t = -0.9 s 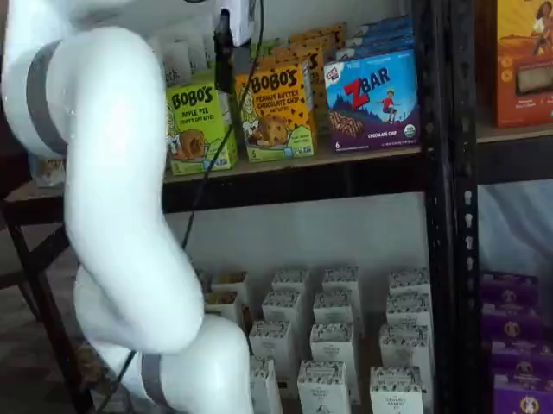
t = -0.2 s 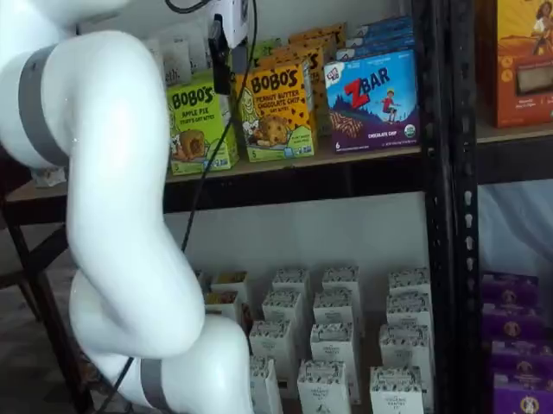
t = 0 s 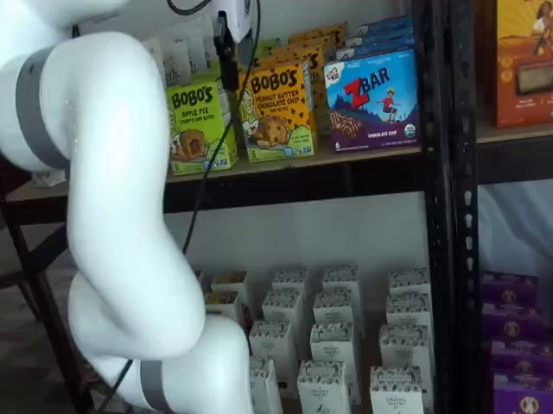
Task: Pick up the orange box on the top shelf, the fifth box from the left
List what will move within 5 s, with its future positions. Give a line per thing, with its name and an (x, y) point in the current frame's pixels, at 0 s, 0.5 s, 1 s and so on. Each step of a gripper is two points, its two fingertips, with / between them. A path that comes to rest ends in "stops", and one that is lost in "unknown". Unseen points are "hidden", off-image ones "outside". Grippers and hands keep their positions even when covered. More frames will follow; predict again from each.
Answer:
gripper: (233, 85)/(248, 62) (242, 79)/(256, 57) (248, 71)/(261, 50) (261, 77)/(273, 58) (269, 89)/(280, 72) (272, 96)/(282, 80) (274, 96)/(281, 84) (274, 96)/(281, 86) (272, 97)/(279, 87) (273, 97)/(278, 90) (274, 97)/(277, 93)

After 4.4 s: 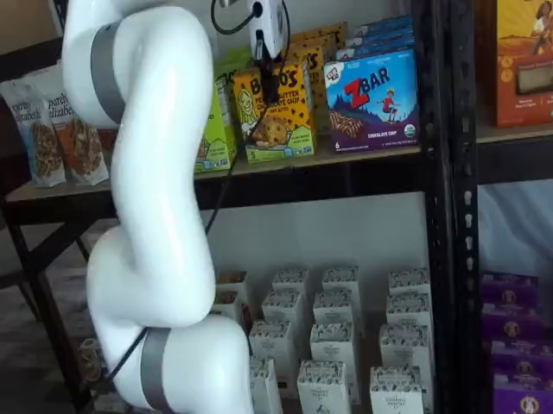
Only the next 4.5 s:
orange Bobo's peanut butter chocolate chip box: (275, 111) (274, 111) (272, 111) (271, 111) (269, 109) (266, 109) (262, 108) (258, 111) (252, 128) (245, 148)
gripper: (273, 97)/(278, 89) (274, 97)/(277, 93) (273, 97)/(276, 93) (271, 95)/(274, 91) (270, 93)/(272, 90) (267, 94)/(269, 91) (260, 90)/(262, 87) (257, 93)/(260, 91) (249, 111)/(252, 108) (241, 133)/(244, 131)

